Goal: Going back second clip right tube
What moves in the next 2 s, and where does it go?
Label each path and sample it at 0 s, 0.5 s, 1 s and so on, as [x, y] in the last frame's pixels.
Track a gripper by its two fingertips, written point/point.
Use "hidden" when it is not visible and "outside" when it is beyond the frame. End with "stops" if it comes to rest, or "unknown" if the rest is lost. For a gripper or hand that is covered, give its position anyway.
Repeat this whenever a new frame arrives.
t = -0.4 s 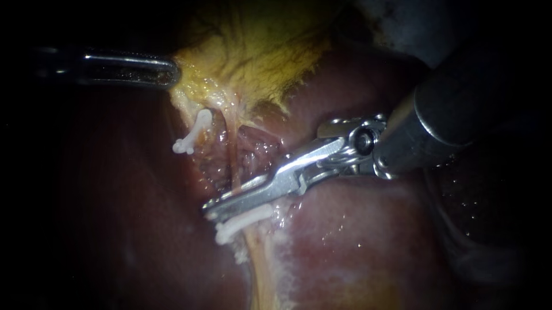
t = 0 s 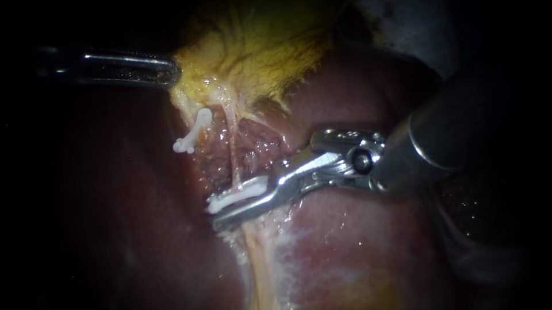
white surgical clip: [237, 195] [243, 191] [243, 191] [254, 193] [268, 196]
yellow gallbladder: [252, 50] [251, 49] [251, 49] [264, 49] [278, 50]
left gripper: [179, 67]/[179, 77] [177, 67]/[177, 77] [177, 67]/[177, 77] [197, 75]/[196, 84] [223, 85]/[223, 95]
right gripper: [209, 201]/[213, 226] [261, 175]/[257, 228] [325, 152]/[327, 210] [338, 148]/[339, 208] [341, 149]/[341, 208]

